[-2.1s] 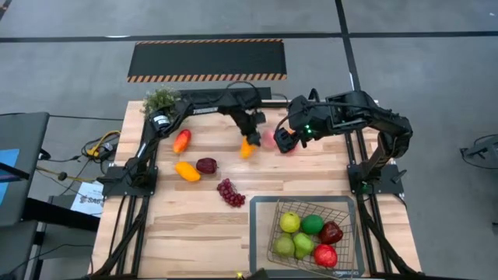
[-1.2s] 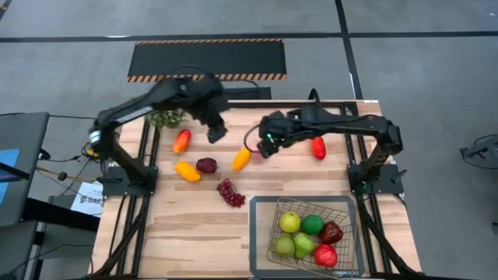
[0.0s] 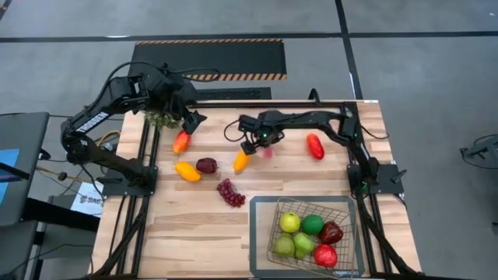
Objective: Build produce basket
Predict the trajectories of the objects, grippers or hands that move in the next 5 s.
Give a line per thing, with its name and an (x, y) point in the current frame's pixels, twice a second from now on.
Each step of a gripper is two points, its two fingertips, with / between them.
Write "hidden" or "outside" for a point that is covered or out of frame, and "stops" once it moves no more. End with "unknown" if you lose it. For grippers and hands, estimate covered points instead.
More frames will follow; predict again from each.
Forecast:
pink peach: (265, 149) (268, 153) (274, 163) (294, 199) (314, 235) (319, 242) (324, 240) (323, 241) (321, 242) (322, 242) (325, 244)
robot's left gripper: (196, 104)/(205, 118) (195, 103)/(205, 117) (195, 103)/(205, 117) (195, 103)/(205, 117) (202, 101)/(211, 116) stops
robot's right gripper: (252, 152)/(267, 146) (259, 161)/(272, 154) (260, 162)/(274, 155) (281, 218)/(298, 213) (309, 249)/(330, 248) (318, 237)/(339, 236) (323, 235)/(342, 231) (323, 242)/(344, 236) (320, 245)/(341, 237) (318, 235)/(338, 227) (321, 243)/(338, 230)

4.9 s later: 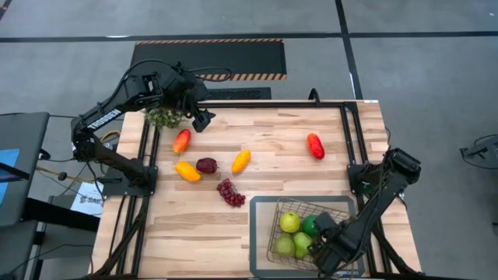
robot's left gripper: (205, 100)/(214, 115) (206, 100)/(214, 115) (207, 100)/(217, 114) (208, 99)/(218, 113) (208, 100)/(218, 113) (208, 99)/(219, 112) (210, 98)/(220, 110) (209, 98)/(220, 110) (209, 97)/(220, 109) (212, 104)/(222, 116) (212, 107)/(221, 119)
robot's right gripper: (321, 243)/(339, 231) (320, 246)/(335, 230) (321, 255)/(337, 239) (320, 247)/(334, 230) (325, 240)/(340, 224) (320, 236)/(337, 224) (318, 233)/(335, 221) (319, 236)/(338, 225) (315, 240)/(335, 228) (308, 203)/(326, 192) (314, 148)/(332, 140)

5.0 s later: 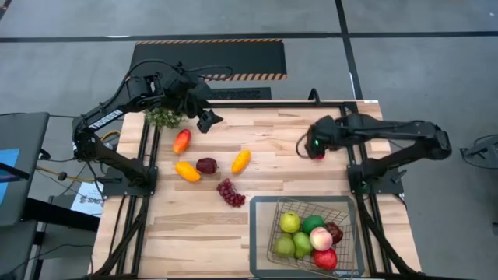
red mango: (315, 146) (315, 146) (314, 148) (314, 150) (320, 183) (327, 217) (330, 236) (334, 242) (338, 246) (340, 248) (340, 250)
robot's right gripper: (314, 148)/(332, 140) (309, 150)/(324, 141) (308, 153)/(320, 146) (308, 152)/(319, 148) (314, 185)/(324, 185) (322, 224)/(330, 225) (322, 238)/(334, 237) (332, 240)/(349, 238) (330, 246)/(347, 245) (333, 248)/(349, 247) (329, 251)/(351, 248)

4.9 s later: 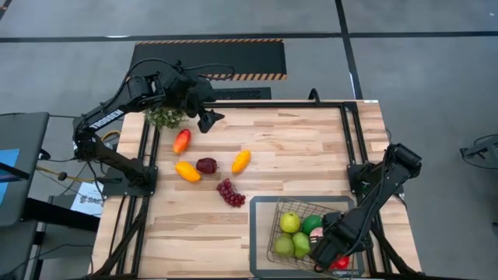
slender yellow mango: (241, 161) (241, 161) (241, 161) (241, 161) (241, 161) (242, 161) (242, 161) (250, 160) (272, 165) (300, 195) (321, 218)
robot's left gripper: (216, 101)/(223, 116) (213, 102)/(220, 117) (194, 107)/(200, 122) (180, 108)/(187, 123) (177, 108)/(185, 122) (176, 106)/(185, 121) (176, 107)/(184, 122) (175, 106)/(184, 121) (175, 106)/(184, 121) (183, 98)/(191, 114) (196, 98)/(203, 114)
robot's right gripper: (329, 250)/(351, 248) (316, 239)/(338, 236) (279, 164)/(294, 153) (252, 152)/(249, 135) (248, 161)/(239, 147) (246, 167)/(237, 154) (248, 169)/(241, 157) (247, 159)/(244, 151) (273, 167)/(275, 156) (299, 204)/(304, 192) (327, 226)/(333, 214)

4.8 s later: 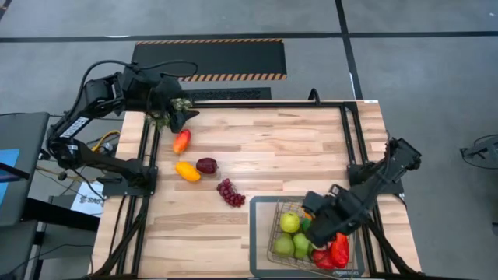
slender yellow mango: (317, 217) (326, 220) (332, 222) stops
robot's left gripper: (191, 96)/(199, 112) (199, 99)/(207, 114) (198, 99)/(207, 114) (198, 99)/(207, 114) (198, 100)/(206, 115) (197, 98)/(206, 112) (192, 99)/(200, 114) (169, 96)/(177, 111) (160, 95)/(170, 109) (155, 94)/(166, 108) (154, 94)/(166, 109)
robot's right gripper: (317, 220)/(323, 209) (335, 227)/(340, 215) (334, 227)/(338, 215) (334, 227)/(339, 214) (335, 229)/(341, 216) (335, 231)/(342, 214) (307, 199)/(316, 182) (232, 154)/(238, 139) (202, 158)/(205, 144) (203, 172)/(205, 158) (205, 176)/(207, 162)

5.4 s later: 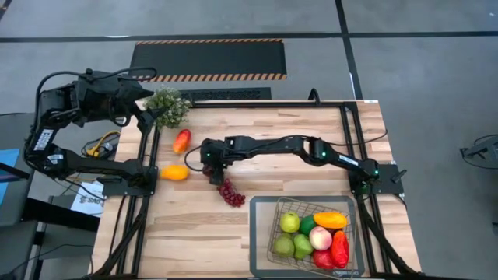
dark purple apple: (212, 169) (234, 164) (271, 204) (284, 226) (288, 223) (295, 218) (297, 217) stops
robot's left gripper: (154, 94)/(166, 109) (154, 94)/(165, 109) (155, 93)/(166, 109) (158, 89)/(169, 105) (163, 90)/(175, 105) (166, 87)/(178, 102) (161, 83)/(175, 97) (161, 84)/(175, 99) (160, 101)/(174, 114) (170, 137)/(183, 146) (174, 142)/(187, 149)
robot's right gripper: (209, 175)/(211, 163) (229, 168)/(232, 155) (269, 214)/(275, 199) (287, 228)/(294, 212) (290, 222)/(296, 208) (287, 218)/(294, 204) (286, 219)/(294, 203) (275, 212)/(284, 195) (244, 162)/(254, 148) (260, 167)/(267, 151) (263, 168)/(269, 152)

